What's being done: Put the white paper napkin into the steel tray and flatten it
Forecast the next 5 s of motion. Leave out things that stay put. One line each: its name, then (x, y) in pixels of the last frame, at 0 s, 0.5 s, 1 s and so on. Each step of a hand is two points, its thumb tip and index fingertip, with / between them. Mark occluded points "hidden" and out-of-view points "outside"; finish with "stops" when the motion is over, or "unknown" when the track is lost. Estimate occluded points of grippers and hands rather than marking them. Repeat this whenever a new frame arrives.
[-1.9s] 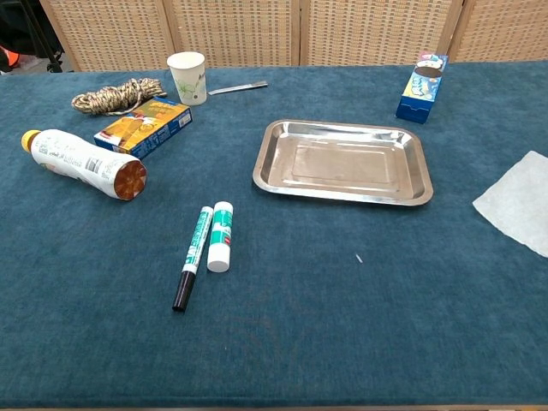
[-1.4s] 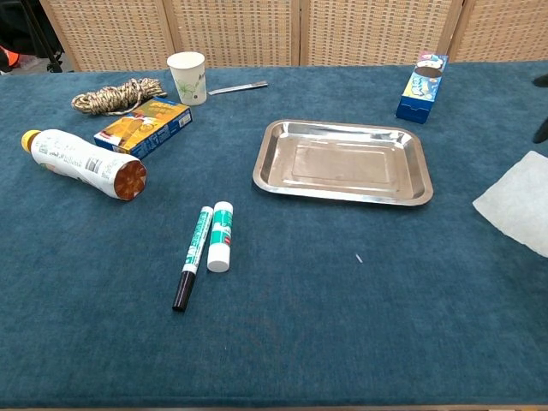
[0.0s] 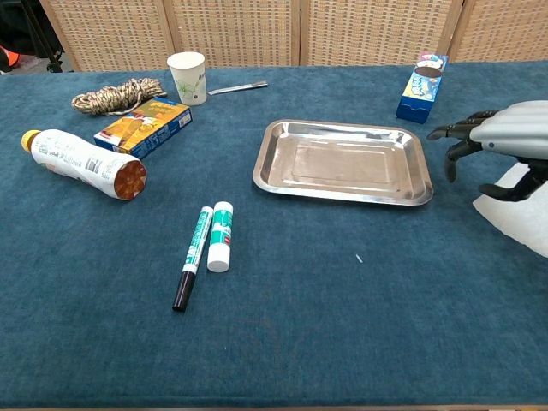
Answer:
white paper napkin: (544, 205) (544, 205) (544, 205) (545, 205) (530, 200) (438, 163) (374, 151) (359, 154) stops
five-fingered robot hand: (479, 187)/(451, 181) (479, 194)/(451, 187) (488, 202)/(461, 193) (486, 206)/(477, 199) (464, 174)/(457, 170) (379, 121)/(373, 115) (314, 107)/(310, 100) (301, 117)/(299, 108) (309, 123)/(308, 109) (305, 128)/(308, 104) (289, 127)/(300, 67)

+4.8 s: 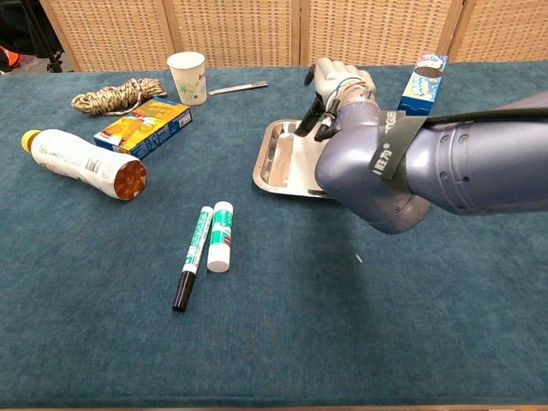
white paper napkin: (360, 158) (360, 159) (360, 159) (360, 159) (360, 159) (360, 159) (360, 159) (358, 159) (352, 158) (343, 156) (342, 158)
five-fingered robot hand: (296, 134)/(306, 83) (278, 117)/(292, 42) (322, 110)/(319, 31) (372, 127)/(346, 95) (417, 157)/(413, 153) (449, 175)/(444, 170) (440, 188)/(435, 183) (429, 197)/(424, 191) (413, 199)/(409, 193) (401, 199)/(397, 193) (402, 201)/(398, 195)

